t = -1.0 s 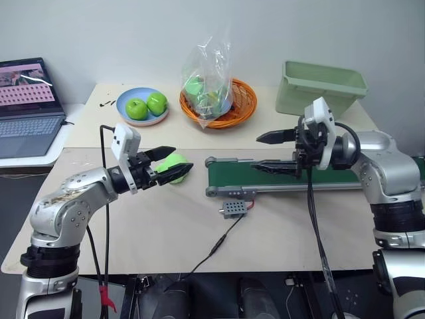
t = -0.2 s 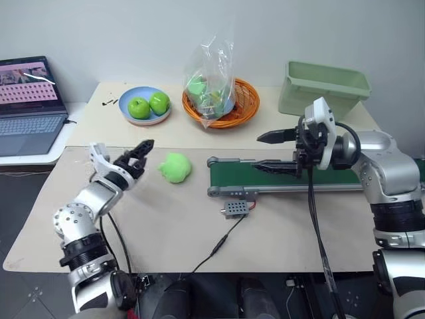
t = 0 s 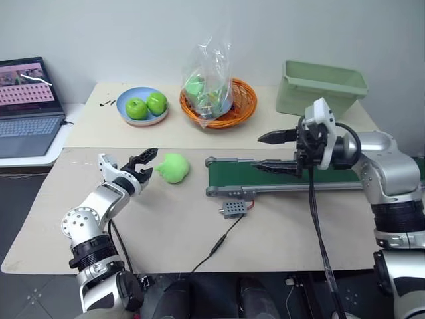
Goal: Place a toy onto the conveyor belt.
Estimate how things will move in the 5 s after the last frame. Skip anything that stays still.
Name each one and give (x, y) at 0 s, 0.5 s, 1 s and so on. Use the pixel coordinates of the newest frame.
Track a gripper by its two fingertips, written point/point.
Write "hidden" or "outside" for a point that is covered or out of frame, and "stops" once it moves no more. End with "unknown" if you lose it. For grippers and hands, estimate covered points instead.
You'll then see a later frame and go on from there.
green plush toy: (174, 168) (174, 168) (174, 168) (174, 168) (170, 148) (135, 142) (143, 165) (165, 144) (202, 147) (222, 160) (235, 168)
left gripper: (153, 169)/(158, 149) (149, 176)/(151, 155) (161, 182)/(166, 161) (167, 176)/(172, 163) (163, 154)/(166, 150) (129, 146)/(132, 146) (140, 165)/(141, 168) (161, 144)/(161, 147) (197, 147)/(197, 151) (219, 158)/(216, 164) (227, 162)/(222, 178)
right gripper: (258, 140)/(250, 165) (260, 142)/(253, 166) (262, 141)/(254, 166) (264, 140)/(256, 167) (265, 140)/(257, 166) (263, 139)/(256, 164) (260, 140)/(253, 165) (259, 144)/(252, 169) (265, 143)/(256, 168) (271, 143)/(261, 169) (273, 142)/(262, 167)

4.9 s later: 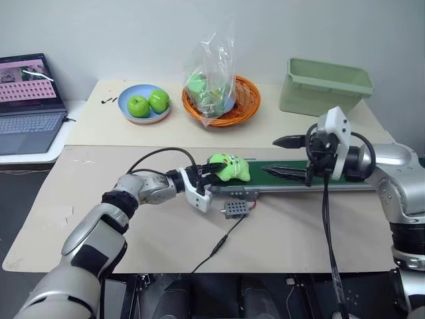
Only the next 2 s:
green plush toy: (229, 167) (256, 171) (288, 168) (324, 167) (357, 166)
left gripper: (227, 165)/(222, 178) (228, 152)/(224, 179) (197, 140)/(209, 165) (177, 149)/(193, 166) (175, 149)/(192, 163)
right gripper: (272, 143)/(262, 168) (274, 140)/(262, 165) (265, 137)/(256, 163) (258, 137)/(250, 162) (256, 137)/(250, 162)

